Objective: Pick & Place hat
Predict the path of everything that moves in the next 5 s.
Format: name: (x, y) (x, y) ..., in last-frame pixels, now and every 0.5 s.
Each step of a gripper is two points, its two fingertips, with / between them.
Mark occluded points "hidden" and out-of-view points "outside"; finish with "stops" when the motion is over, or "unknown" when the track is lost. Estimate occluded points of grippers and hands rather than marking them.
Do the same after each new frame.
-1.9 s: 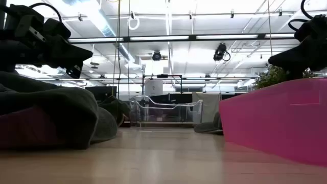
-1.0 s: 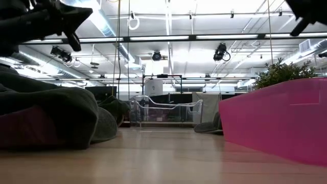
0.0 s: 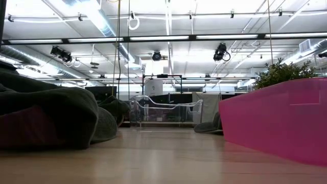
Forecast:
dark grey baseball cap: (227, 121) (227, 121) (227, 121) (227, 121) (227, 121) (227, 121) (229, 121) (234, 114) (227, 86) (197, 28) hidden
right gripper: outside outside (221, 9)/(247, 12) (224, 52)/(245, 53) (226, 95)/(243, 95) (231, 122)/(245, 122) (238, 128)/(244, 128) (245, 114)/(249, 114) (237, 67)/(240, 68) outside outside

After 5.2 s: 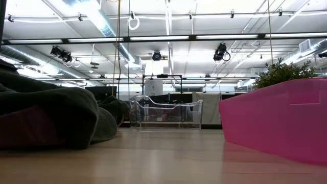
dark grey baseball cap: hidden hidden hidden hidden hidden hidden hidden hidden hidden (164, 10) (166, 31)

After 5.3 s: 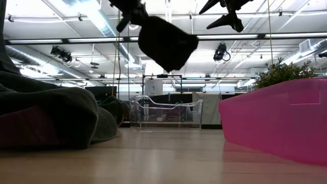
dark grey baseball cap: (168, 44) (171, 62) (175, 81) (178, 99) (176, 104) (183, 91) (178, 66) (167, 69) (164, 98) (166, 102) (168, 105)
clear plastic bin: (167, 113) (169, 114) (172, 114) (175, 114) (176, 114) (178, 114) (178, 113) (178, 113) (175, 113) stops
left gripper: (150, 24)/(148, 26) (157, 43)/(154, 45) (163, 62)/(160, 63) (169, 80)/(167, 82) (167, 88)/(165, 89) (173, 76)/(171, 77) (165, 49)/(162, 50) (152, 48)/(149, 49) (154, 75)/(151, 75) (158, 83)/(155, 83) (159, 86)/(157, 86)
right gripper: (199, 14)/(206, 29) (197, 18)/(205, 32) (196, 22)/(203, 34) (195, 26)/(202, 37) (194, 26)/(200, 38) (194, 28)/(201, 39) (195, 30)/(202, 41) (196, 31)/(203, 42) (196, 32)/(203, 43) (195, 37)/(202, 48) (195, 39)/(201, 51)

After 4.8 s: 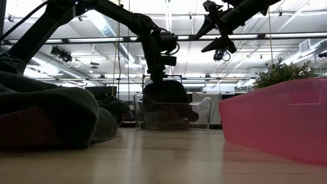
dark grey baseball cap: (168, 105) (168, 105) (173, 110) stops
grey-green fabric hat: (51, 109) (51, 109) (51, 109) (51, 109) (51, 109) (51, 109) (51, 109) (52, 110) (55, 113) (57, 116) (66, 110)
left gripper: (160, 88)/(157, 88) (158, 83)/(155, 82) (148, 48)/(143, 50) (133, 31)/(129, 36) (118, 15)/(115, 22) (110, 32)/(105, 32) (107, 71)/(98, 59) (103, 103)/(92, 82) (100, 107)/(91, 93) (97, 112)/(89, 104) (100, 97)/(93, 94)
right gripper: (195, 39)/(201, 52) (195, 39)/(201, 51) (195, 39)/(201, 51) (194, 37)/(200, 50) (193, 35)/(200, 49) (193, 33)/(199, 47) (193, 31)/(199, 46) (193, 29)/(198, 44) stops

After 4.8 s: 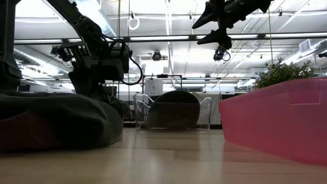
grey-green fabric hat: (59, 119) (77, 96) (107, 65) (140, 31) (166, 4) hidden hidden hidden hidden hidden hidden
left gripper: (96, 114)/(88, 110) (106, 70)/(102, 69) outside outside outside outside outside outside outside outside outside
right gripper: (192, 28)/(197, 43) (192, 28)/(197, 43) (191, 23)/(195, 39) (191, 16)/(194, 33) (190, 9)/(192, 26) (191, 4)/(191, 15) (191, 0)/(190, 6) outside outside outside outside

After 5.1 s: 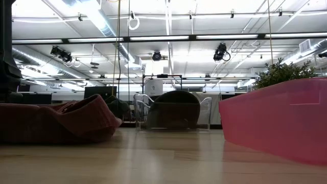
right gripper: outside outside outside outside outside outside outside outside outside (201, 9)/(201, 14) (202, 18)/(202, 20)

